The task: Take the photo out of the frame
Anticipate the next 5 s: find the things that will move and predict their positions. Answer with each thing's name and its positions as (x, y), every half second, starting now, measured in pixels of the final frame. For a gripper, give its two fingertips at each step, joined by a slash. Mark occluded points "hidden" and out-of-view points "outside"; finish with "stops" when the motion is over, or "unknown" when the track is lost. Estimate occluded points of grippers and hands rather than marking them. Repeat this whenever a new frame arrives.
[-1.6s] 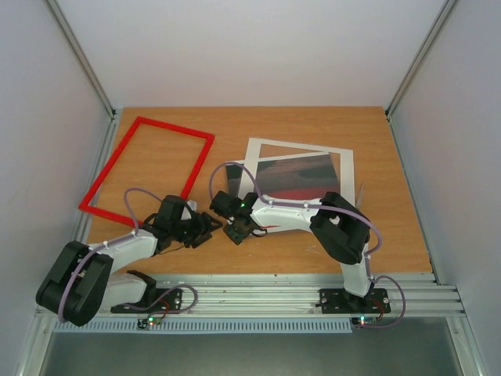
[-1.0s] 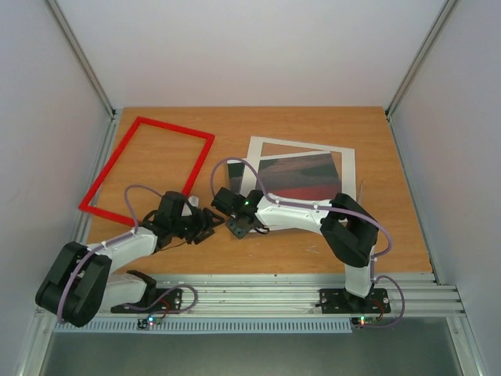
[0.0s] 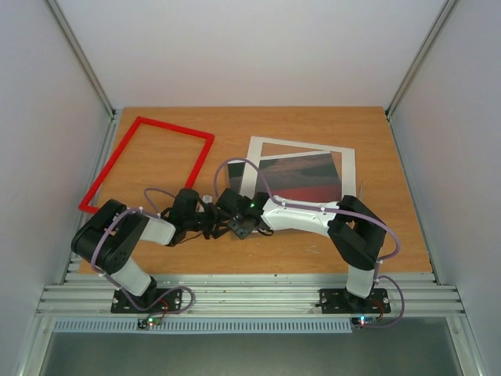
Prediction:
sunset photo: (284, 190) (285, 189) (286, 189) (285, 189) (283, 190) (282, 191) (281, 192) (281, 192) (278, 192) (265, 190) (234, 184)
robot's left gripper: (233, 226)/(238, 214) (237, 224)/(240, 217) (238, 221)/(239, 221) (238, 214)/(238, 214) (236, 214)/(236, 214) (235, 215)/(235, 214) (234, 219)/(238, 213) (234, 215)/(237, 211) (236, 211)/(236, 211) (226, 199)/(226, 199) (206, 190)/(206, 190)
robot's right gripper: (241, 228)/(246, 216) (241, 228)/(246, 216) (241, 228)/(247, 215) (250, 231)/(255, 218) (241, 229)/(243, 219) (243, 221)/(243, 218) (243, 222)/(243, 222) (242, 223)/(242, 223) (242, 224)/(242, 224) (242, 227)/(246, 211) (250, 232)/(259, 206)

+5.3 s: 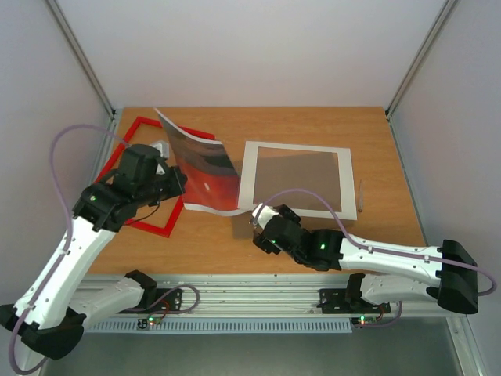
sunset photo: (208, 175) (194, 190) (185, 203) (180, 214) (175, 225) (172, 230) (172, 230) (172, 230) (173, 229) (182, 222) (185, 219)
white mat border: (297, 179) (297, 179) (297, 179) (297, 179) (297, 179) (297, 179) (297, 179) (297, 179) (298, 179) (301, 172) (306, 164)
brown backing board: (286, 194) (286, 194) (286, 194) (286, 194) (286, 194) (286, 194) (286, 194) (286, 194) (286, 192) (286, 182) (290, 172)
robot's left gripper: (185, 178)/(185, 178) (166, 160)/(167, 159) (175, 147)/(176, 147) (165, 177)/(177, 175) (147, 216)/(170, 207) (122, 229)/(140, 204) (107, 229)/(121, 201) (103, 229)/(118, 203) (111, 226)/(127, 201) (118, 223)/(136, 199) (124, 227)/(141, 202)
robot's right gripper: (260, 232)/(270, 207) (266, 233)/(277, 208) (270, 231)/(284, 207) (257, 241)/(271, 214) (241, 252)/(258, 228) (241, 242)/(259, 222) (244, 251)/(257, 229) (240, 254)/(253, 236) (221, 249)/(237, 236) (229, 219)/(249, 211) (242, 201)/(262, 196)

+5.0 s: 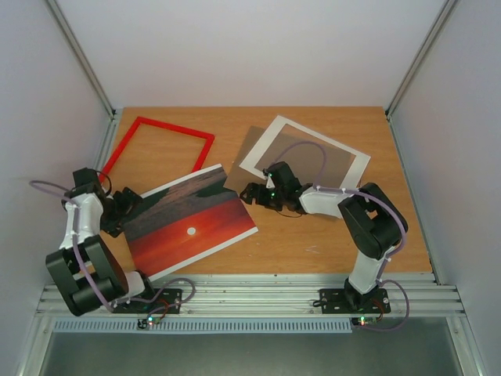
sunset photo: (186, 219) (186, 219) (186, 219) (186, 219) (186, 219) (194, 218) (197, 217) (204, 215) (210, 214) (217, 213) (223, 212)
robot's left gripper: (124, 227)/(141, 202) (120, 235)/(129, 207) (112, 236)/(120, 207) (114, 235)/(122, 207) (123, 232)/(132, 205) (133, 226)/(143, 201) (133, 222)/(143, 200) (143, 213)/(151, 199) (150, 208)/(158, 200) (159, 210)/(166, 204) (165, 206)/(171, 199)
robot's right gripper: (242, 201)/(262, 196) (244, 214)/(261, 206) (243, 217)/(259, 208) stops

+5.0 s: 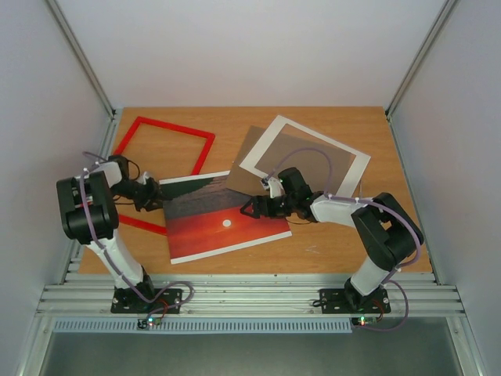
sunset photo: (223, 211) (224, 210) (204, 194) (181, 176) (164, 168) (159, 154) (155, 143) (155, 144) (159, 144) (174, 142) (207, 147)
robot's left gripper: (166, 205)/(171, 199) (169, 196)/(170, 195) (156, 180)/(156, 180) (138, 157)/(138, 157) (126, 148)/(126, 148) (124, 127)/(124, 127) (127, 123)/(127, 123) (129, 124)/(129, 124) (130, 129)/(130, 129) (134, 133)/(134, 133) (173, 141)/(173, 141)
robot's right gripper: (242, 216)/(256, 206) (243, 217)/(257, 207) (244, 216)/(258, 206) (244, 214)/(259, 203) (242, 215)/(256, 204) (233, 222)/(246, 207) (207, 216)/(217, 188) (183, 201)/(192, 177) (186, 181)/(187, 178) (211, 167)/(211, 167) (244, 161)/(244, 160)

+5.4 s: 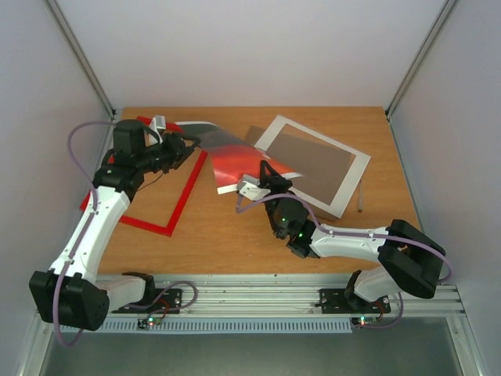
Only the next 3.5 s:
sunset photo: (232, 152) (258, 164) (263, 177) (268, 190) (267, 194) stops
robot's left gripper: (192, 148)/(198, 140) (149, 156)/(170, 142) (123, 177)/(153, 167) (124, 189)/(155, 180) (123, 190)/(154, 181) (123, 191)/(154, 182) (124, 192)/(156, 183) (123, 193)/(156, 186)
robot's right gripper: (263, 161)/(263, 161) (273, 145)/(273, 145) (259, 185)/(259, 185) (261, 211)/(260, 208) (261, 220)/(260, 211) (255, 224)/(254, 209) (247, 236)/(250, 206) (288, 193)/(312, 170)

